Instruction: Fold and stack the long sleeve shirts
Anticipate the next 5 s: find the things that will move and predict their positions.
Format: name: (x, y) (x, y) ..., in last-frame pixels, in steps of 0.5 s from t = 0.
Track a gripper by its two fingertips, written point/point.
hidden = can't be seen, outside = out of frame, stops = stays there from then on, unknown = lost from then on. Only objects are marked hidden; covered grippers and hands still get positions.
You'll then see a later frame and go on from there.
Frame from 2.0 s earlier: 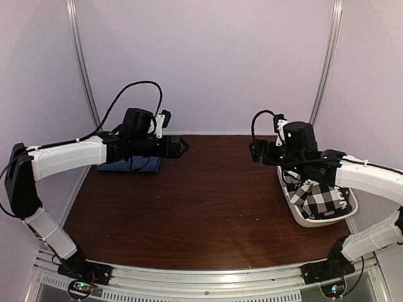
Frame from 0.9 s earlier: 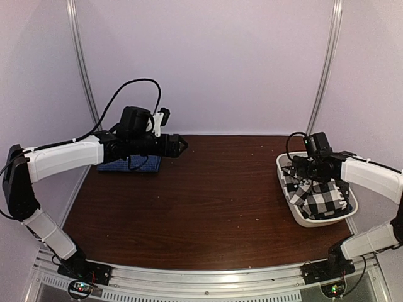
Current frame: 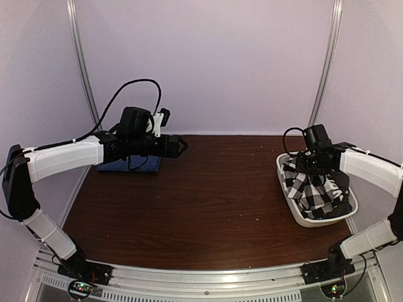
black and white plaid shirt: (312, 187) (262, 148) (208, 142) (207, 188) (205, 199) (205, 201) (205, 201) (203, 198) (199, 185) (204, 156) (193, 114)
robot's left gripper: (166, 144)/(187, 146) (162, 141)/(183, 143) (146, 127)/(169, 126) (147, 133)/(170, 133) (160, 166)/(180, 166) (162, 203)/(178, 201) (172, 206)/(179, 204) (169, 192)/(169, 192) (137, 154)/(137, 154) (118, 100)/(119, 100) (69, 48)/(69, 48)
robot's right gripper: (302, 166)/(303, 166) (264, 93)/(265, 93) (210, 57)/(211, 57) (210, 118)/(217, 121) (226, 153)/(245, 151) (242, 191)/(259, 190) (236, 197)/(252, 196) (242, 198)/(245, 197) (259, 180)/(259, 180) (276, 129)/(276, 129) (312, 71)/(312, 71)

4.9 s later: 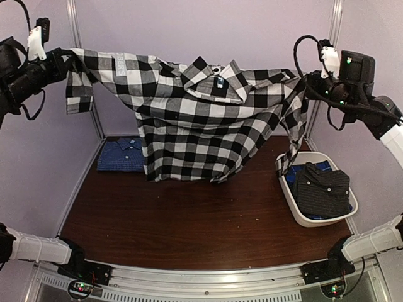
black and white plaid shirt: (192, 113) (198, 121) (203, 155) (208, 190) (211, 215) stops
robot's left gripper: (75, 54)/(76, 54) (74, 43)/(74, 42) (117, 146)/(127, 144) (141, 157)/(151, 155) (160, 182)/(170, 180) (161, 180)/(170, 178) (163, 174)/(173, 172) (167, 173)/(176, 172) (167, 173)/(176, 171) (166, 173)/(175, 171) (160, 169)/(168, 167)
robot's right gripper: (309, 77)/(309, 77) (293, 61)/(293, 61) (254, 151)/(269, 149) (221, 162)/(234, 158) (216, 173)/(226, 170) (218, 152)/(228, 150) (218, 152)/(232, 149) (213, 168)/(227, 163) (207, 161)/(217, 158) (210, 146)/(224, 143) (204, 154)/(214, 150)

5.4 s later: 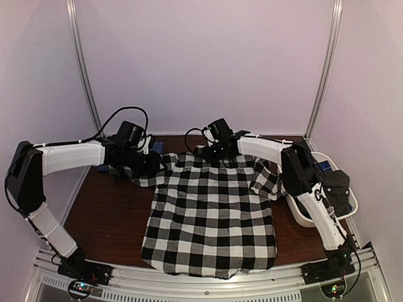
robot's left gripper: (158, 171)/(167, 168) (154, 170)/(163, 168) (120, 165)/(128, 160) (101, 169)/(109, 163) (108, 168)/(114, 164) (110, 162)/(110, 162) (98, 128)/(98, 128) (100, 118)/(100, 118) (108, 124)/(109, 124) (141, 136)/(142, 136) (179, 172)/(180, 172)
robot's right gripper: (205, 157)/(213, 154) (211, 148)/(223, 145) (205, 150)/(218, 147) (194, 139)/(209, 135) (193, 159)/(207, 154) (187, 163)/(201, 158) (178, 169)/(193, 163) (173, 172)/(187, 166) (171, 168)/(186, 163) (174, 141)/(190, 138) (201, 151)/(218, 148)

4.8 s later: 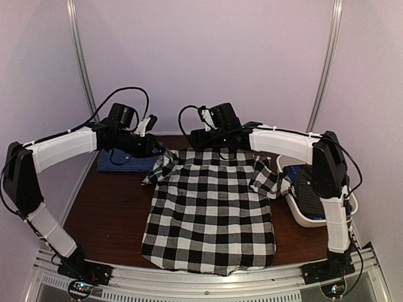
robot's left gripper: (164, 153)/(164, 153) (181, 176)/(185, 176) (171, 163)/(184, 162) (151, 169)/(164, 166) (141, 179)/(152, 175) (136, 185)/(146, 180) (137, 185)/(147, 180) (137, 195)/(146, 191) (141, 213)/(150, 210) (142, 225)/(151, 222) (138, 236)/(148, 233)
robot's right gripper: (189, 140)/(206, 138) (204, 151)/(221, 148) (204, 152)/(222, 148) (192, 153)/(211, 146) (185, 159)/(204, 150) (167, 178)/(183, 166) (176, 178)/(189, 168) (189, 168)/(190, 168) (217, 112)/(217, 112) (230, 100)/(230, 100) (226, 99)/(226, 99)

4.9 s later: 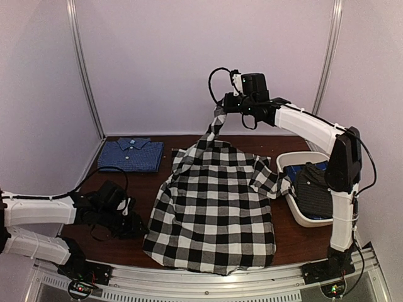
black and white plaid shirt: (214, 206) (214, 206) (214, 206) (215, 205) (218, 203) (222, 201) (226, 200) (227, 201) (227, 202) (226, 204) (225, 209)
robot's left gripper: (139, 235)/(149, 232) (142, 238)/(151, 234) (149, 238)/(150, 238) (144, 230)/(144, 230) (140, 228)/(140, 228) (166, 232)/(166, 232) (186, 234)/(186, 234) (197, 239)/(198, 239) (197, 242)/(203, 244) (187, 220)/(195, 221) (166, 231)/(175, 231)
robot's right gripper: (226, 100)/(227, 100) (224, 98)/(224, 98) (223, 98)/(223, 98) (219, 100)/(219, 100) (215, 97)/(215, 97) (234, 110)/(234, 110) (255, 95)/(255, 95) (255, 103)/(256, 103) (255, 104)/(256, 104) (233, 113)/(233, 113) (195, 156)/(195, 156)

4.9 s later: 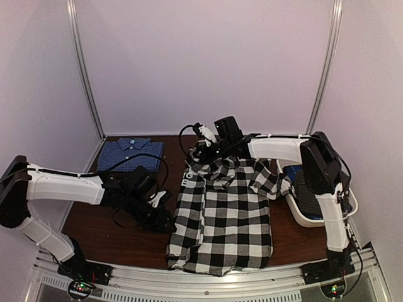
robot's left gripper: (166, 231)/(176, 230) (163, 237)/(172, 236) (161, 233)/(170, 232) (167, 224)/(176, 223) (175, 216)/(183, 214) (180, 202)/(188, 200) (178, 169)/(187, 167) (184, 158)/(193, 159) (194, 162)/(200, 164) (199, 164)/(199, 164) (189, 162)/(189, 162)
robot's right gripper: (195, 155)/(196, 154) (193, 163)/(194, 163) (199, 157)/(199, 157) (199, 156)/(199, 156) (199, 154)/(200, 154) (203, 145)/(204, 145) (204, 151)/(204, 151) (200, 156)/(200, 156) (200, 158)/(200, 157) (200, 155)/(204, 154) (210, 137)/(223, 135)

